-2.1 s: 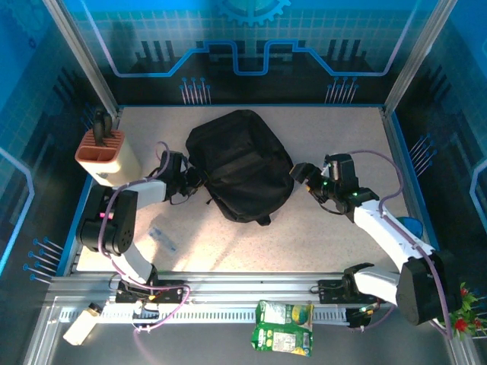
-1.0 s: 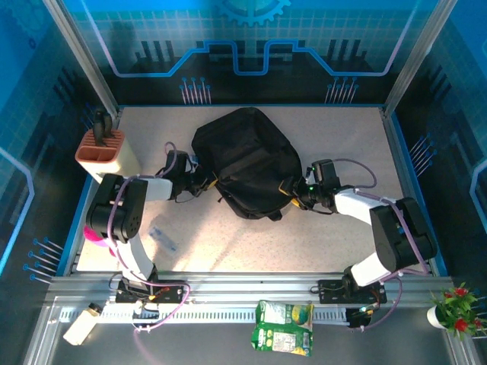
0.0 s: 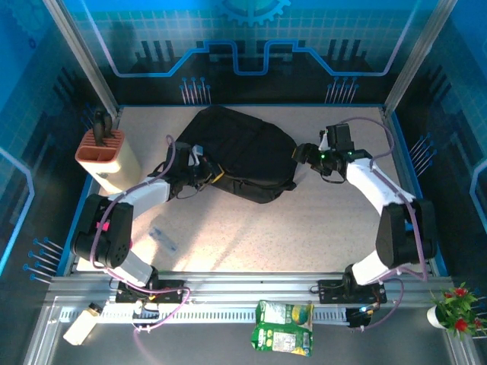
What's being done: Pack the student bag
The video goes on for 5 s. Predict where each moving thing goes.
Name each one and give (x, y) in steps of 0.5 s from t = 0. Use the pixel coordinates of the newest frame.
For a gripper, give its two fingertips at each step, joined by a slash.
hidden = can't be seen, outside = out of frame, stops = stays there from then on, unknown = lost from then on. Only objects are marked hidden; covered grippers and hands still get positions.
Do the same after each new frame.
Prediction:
robot's left gripper: (223, 172)/(223, 172) (224, 173)/(224, 173) (225, 173)/(225, 173) (225, 173)/(225, 173) (223, 174)/(223, 174) (223, 174)/(223, 174) (221, 175)/(222, 175) (221, 175)/(221, 175) (221, 175)/(221, 175) (222, 170)/(222, 170) (217, 164)/(218, 164)
robot's right gripper: (296, 157)/(311, 164) (247, 185)/(264, 185) (241, 192)/(253, 190) (243, 188)/(247, 187) (259, 187)/(260, 187) (273, 191)/(274, 191) (289, 190)/(289, 190) (294, 185)/(294, 185) (304, 181)/(305, 181) (299, 178)/(302, 178) (272, 191)/(283, 188)

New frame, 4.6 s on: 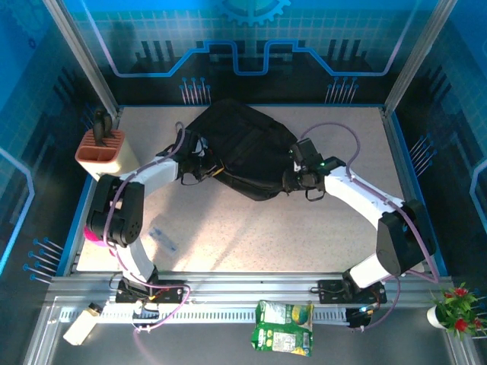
black backpack: (243, 149) (241, 148) (239, 146) (239, 145) (237, 145) (226, 151) (224, 154) (226, 153) (227, 152) (232, 152) (243, 152)
robot's left gripper: (222, 168)/(222, 168) (217, 164)/(217, 164) (216, 163)/(216, 163) (215, 162)/(215, 162) (208, 162)/(213, 157) (190, 186)/(199, 175) (205, 193)/(210, 181) (215, 192)/(215, 191) (217, 189)/(217, 189) (224, 180)/(224, 180) (203, 169)/(210, 161)
robot's right gripper: (289, 182)/(299, 181) (271, 191)/(281, 187) (271, 193)/(280, 189) (272, 194)/(277, 191) (269, 190)/(269, 189) (226, 201)/(227, 201) (220, 206)/(220, 206) (234, 204)/(234, 204) (254, 196)/(255, 196) (269, 191)/(269, 191) (242, 199)/(242, 199)

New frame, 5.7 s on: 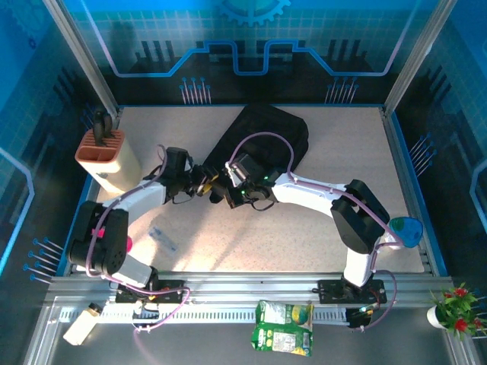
black backpack: (259, 152) (257, 153) (256, 154) (253, 154) (253, 154) (253, 154) (253, 155) (254, 156) (254, 156) (253, 157) (249, 161)
robot's right gripper: (229, 199)/(229, 199) (251, 202)/(251, 202) (269, 192)/(270, 192) (286, 179)/(287, 179) (279, 179)/(289, 178) (271, 178)/(283, 178) (268, 185)/(279, 182) (269, 192)/(278, 189) (272, 195)/(277, 193) (281, 192)/(281, 192) (296, 175)/(296, 175)

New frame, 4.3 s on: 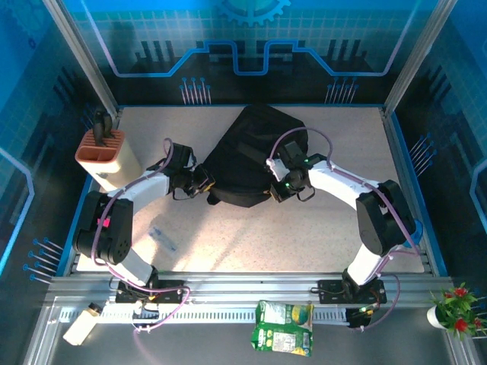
black backpack: (254, 156) (251, 160) (247, 163) (245, 166) (245, 167) (246, 167) (249, 167) (252, 169) stops
robot's left gripper: (212, 184)/(213, 183) (212, 184)/(213, 184) (214, 192)/(214, 192) (205, 192)/(217, 186) (249, 151)/(259, 149) (260, 153)/(263, 152) (253, 153)/(253, 153) (216, 160)/(216, 159) (199, 162)/(213, 159) (169, 205)/(189, 196) (150, 242)/(169, 227)
robot's right gripper: (276, 195)/(276, 195) (291, 181)/(291, 181) (295, 174)/(295, 174) (282, 173)/(301, 172) (279, 163)/(297, 167) (279, 171)/(296, 175) (285, 175)/(300, 178) (292, 170)/(308, 173) (287, 161)/(306, 163) (259, 186)/(278, 184) (255, 186)/(274, 185)

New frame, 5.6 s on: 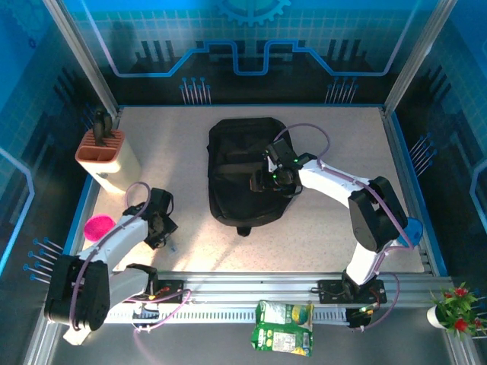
black backpack: (251, 172) (251, 172) (251, 172) (251, 172) (251, 172) (254, 174) (256, 176) stops
small clear plastic case: (165, 240) (173, 235) (201, 195) (222, 175) (236, 168) (253, 166) (271, 166) (288, 165) (284, 174) (275, 183) (273, 185)
robot's left gripper: (157, 240)/(169, 230) (162, 235)/(171, 228) (198, 184)/(204, 176) (216, 170)/(221, 162) (215, 162)/(226, 147) (230, 153)/(244, 146) (239, 165)/(250, 161) (258, 178)/(264, 176) (255, 181)/(259, 179) (250, 185)/(254, 184) (244, 167)/(254, 167)
robot's right gripper: (256, 186)/(274, 186) (258, 184)/(276, 184) (233, 182)/(249, 182) (222, 183)/(233, 183) (234, 178)/(237, 178) (269, 197)/(273, 198) (287, 198)/(290, 199) (292, 179)/(295, 180) (267, 183)/(270, 185) (270, 198)/(273, 200) (272, 197)/(275, 199)

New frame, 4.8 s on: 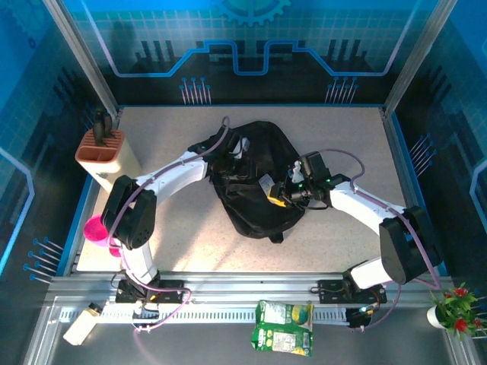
small clear plastic case: (271, 189) (274, 182) (278, 175) (280, 177) (281, 178) (281, 178) (280, 178) (279, 177) (278, 175) (276, 173) (274, 170)
robot's left gripper: (248, 175)/(254, 174) (238, 165)/(252, 166) (238, 169)/(249, 169) (244, 169)/(256, 170) (256, 170)/(263, 172) (254, 170)/(260, 172) (255, 169)/(255, 169) stops
robot's right gripper: (270, 197)/(273, 200) (273, 196)/(276, 198) (279, 183)/(282, 185) (281, 188)/(284, 190) (282, 188)/(285, 190) (282, 189)/(285, 190) (282, 189)/(285, 191) (278, 187)/(281, 189) (267, 174)/(273, 179) (279, 176)/(282, 179) (266, 167)/(266, 167)

